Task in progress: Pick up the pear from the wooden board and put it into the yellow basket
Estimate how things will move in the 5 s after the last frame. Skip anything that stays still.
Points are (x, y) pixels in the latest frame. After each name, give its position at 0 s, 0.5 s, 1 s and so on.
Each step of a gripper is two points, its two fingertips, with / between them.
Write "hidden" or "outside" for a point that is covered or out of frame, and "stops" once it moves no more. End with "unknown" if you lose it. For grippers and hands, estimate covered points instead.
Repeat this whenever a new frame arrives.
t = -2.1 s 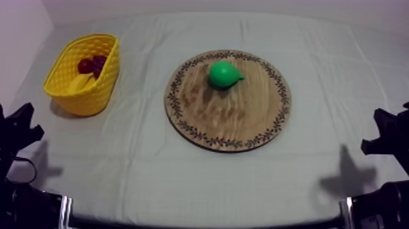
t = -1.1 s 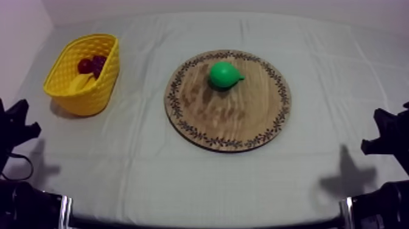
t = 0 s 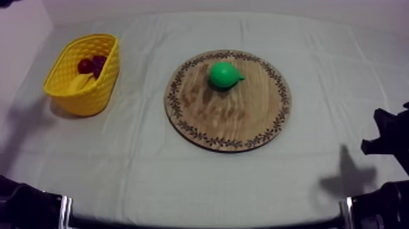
green pear: (224, 75) (224, 75) (224, 75) (224, 75) (224, 75) (224, 75) (224, 75) (224, 75) (224, 75) (224, 75) (211, 64)
robot's left gripper: outside outside outside (201, 11)/(201, 11) (200, 5)/(213, 18) (186, 1)/(213, 35) (194, 26)/(217, 58) (205, 48)/(226, 77) (211, 57)/(228, 84) (212, 65)/(227, 90) (211, 66)/(222, 87)

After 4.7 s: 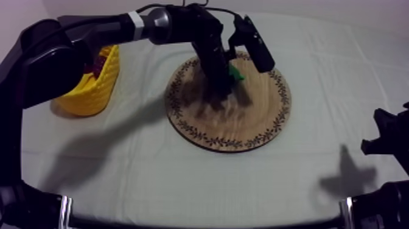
green pear: (224, 75) (202, 56) (181, 38) (131, 34) (95, 15) (75, 22) (75, 40) (77, 51) (83, 66) (92, 88) (92, 87)
robot's left gripper: (212, 66)/(224, 89) (209, 64)/(221, 84) (181, 36)/(194, 56) (111, 37)/(129, 56) (81, 20)/(105, 29) (65, 25)/(88, 29) (65, 52)/(87, 55) (70, 60)/(92, 62) (65, 52)/(98, 55) (60, 43)/(94, 44) (53, 22)/(58, 22)

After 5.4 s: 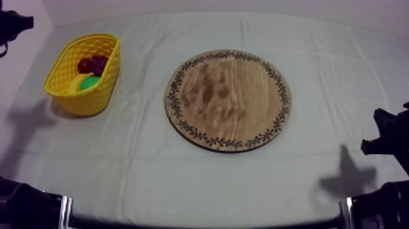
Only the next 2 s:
robot's left gripper: (27, 25)/(28, 25) (16, 70)/(16, 70) (28, 99)/(28, 99) (33, 108)/(33, 108) (32, 109)/(32, 109)

